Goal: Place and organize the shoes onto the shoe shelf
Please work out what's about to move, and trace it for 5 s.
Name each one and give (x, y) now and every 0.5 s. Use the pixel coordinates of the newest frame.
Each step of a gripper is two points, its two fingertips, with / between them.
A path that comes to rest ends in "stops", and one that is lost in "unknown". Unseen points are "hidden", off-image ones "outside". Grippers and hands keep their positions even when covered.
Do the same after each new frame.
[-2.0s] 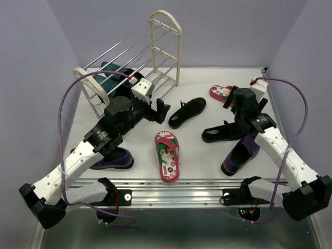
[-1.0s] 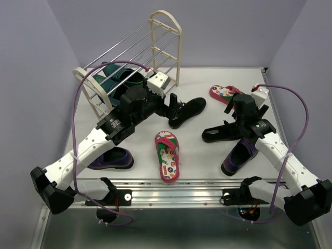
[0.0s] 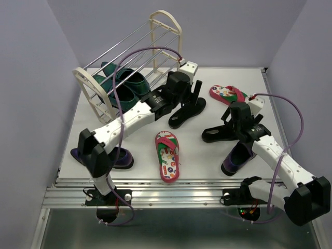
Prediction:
black lace-up shoe: (187, 113) (187, 113) (187, 113) (187, 113) (189, 103) (190, 98) (184, 99) (185, 107) (187, 115) stops
robot's left gripper: (178, 88)/(195, 95) (176, 107)/(190, 115) (179, 111)/(190, 117) (185, 115)/(185, 115) (187, 106)/(187, 106) (188, 100)/(188, 100) (184, 101)/(184, 101) (187, 109)/(187, 109) (186, 113)/(199, 111) (194, 91)/(209, 91) (177, 91)/(192, 92)
robot's right gripper: (229, 114)/(245, 123) (236, 111)/(253, 122) (236, 111)/(253, 122) (237, 111)/(254, 122) (238, 110)/(255, 120) (240, 109)/(256, 120) (240, 109)/(257, 120) (240, 109)/(257, 120) (240, 109)/(257, 120) (237, 110)/(254, 120) (210, 117)/(227, 120)

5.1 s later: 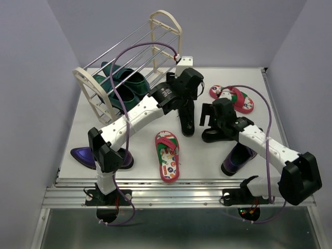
black lace-up shoe: (187, 115) (186, 115) (184, 115) (176, 113) (167, 99) (158, 93) (154, 89) stops
robot's left gripper: (175, 90)/(190, 91) (152, 71)/(169, 69) (123, 70)/(140, 65) (122, 71)/(139, 67) (114, 70)/(131, 65) (114, 72)/(131, 67) (110, 72)/(128, 67) (109, 73)/(126, 68) (114, 75)/(130, 71) (115, 76)/(132, 72) (117, 75)/(133, 71)
robot's right gripper: (201, 119)/(218, 120) (185, 124)/(201, 123) (190, 124)/(190, 124) (189, 118)/(189, 118) (178, 103)/(178, 103) (168, 96)/(168, 96) (163, 92)/(163, 92) (157, 91)/(163, 88) (165, 97)/(179, 93) (199, 109)/(217, 114) (218, 130)/(231, 139)

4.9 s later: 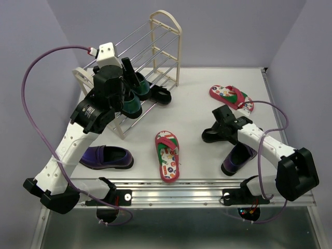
black lace-up shoe: (225, 132) (225, 132) (202, 127) (178, 131) (178, 131) (180, 131) (186, 124) (192, 103) (191, 94) (182, 90) (171, 82)
red patterned flip-flop: (168, 156) (168, 156) (167, 158) (166, 163) stops
robot's left gripper: (117, 75)/(133, 71) (122, 74)/(138, 71) (122, 74)/(138, 70) (124, 74)/(140, 70) (126, 76)/(141, 73) (127, 77)/(142, 74) (126, 77)/(141, 73) (126, 77)/(141, 73) (124, 78)/(139, 74) stops
robot's right gripper: (218, 129)/(231, 139) (216, 130)/(224, 134) (194, 126)/(194, 126) (186, 128)/(199, 122) (190, 128)/(205, 123) (198, 135)/(200, 135) (212, 128)/(212, 128) (214, 108)/(215, 108) (210, 100)/(211, 100) (202, 97)/(202, 97) (190, 88)/(190, 88)

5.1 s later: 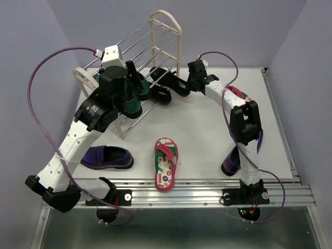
black lace-up shoe: (169, 81) (164, 77) (162, 79) stops
red patterned flip-flop: (166, 163) (166, 163) (166, 163) (166, 163) (166, 163) (166, 163) (166, 163) (168, 161) (185, 146) (207, 125) (207, 126)
robot's left gripper: (122, 79)/(137, 75) (122, 78)/(138, 74) (123, 78)/(138, 74) (124, 78)/(139, 74) (125, 80)/(140, 77) (110, 103)/(124, 99) (112, 111)/(125, 106) (113, 106)/(127, 101) (113, 104)/(126, 99) (112, 103)/(126, 98) (108, 92)/(122, 86)
robot's right gripper: (189, 87)/(189, 87) (183, 84)/(183, 84) (181, 86)/(181, 86) (171, 82)/(182, 86) (176, 80)/(190, 84) (179, 114)/(194, 114) (164, 141)/(179, 135) (164, 159)/(176, 151) (193, 134)/(194, 134) (209, 121)/(218, 120) (179, 120)/(196, 116)

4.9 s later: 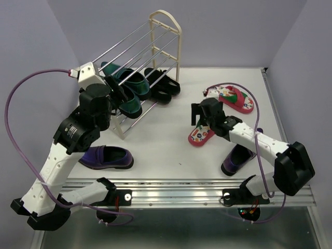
purple loafer: (104, 158) (104, 158) (104, 159) (105, 162) (137, 159) (149, 159) (149, 159) (150, 160) (164, 135) (152, 129) (138, 123)
robot's right gripper: (192, 118)/(209, 116) (136, 140)/(151, 131) (121, 150)/(134, 141) (126, 150)/(126, 150) (156, 144)/(156, 144) (171, 149)/(178, 148) (169, 153)/(177, 148) (175, 155)/(178, 153) (186, 139)/(189, 138) (175, 133)/(178, 133) (161, 125)/(164, 125)

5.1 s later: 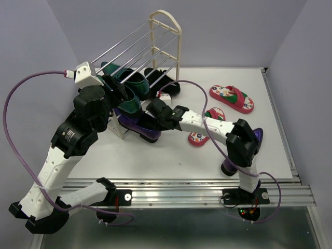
purple loafer: (135, 121) (129, 118) (127, 116) (126, 116) (126, 117) (126, 117) (126, 117) (126, 116) (125, 115) (124, 115) (121, 113)
robot's right gripper: (158, 126)/(160, 126) (152, 124)/(154, 124) (148, 122)/(150, 121) (145, 122)/(149, 121) (141, 117)/(152, 117) (149, 136)/(163, 129) (146, 142)/(156, 130) (139, 142)/(149, 129) (138, 137)/(146, 128) (138, 135)/(146, 126) (135, 129)/(144, 121)

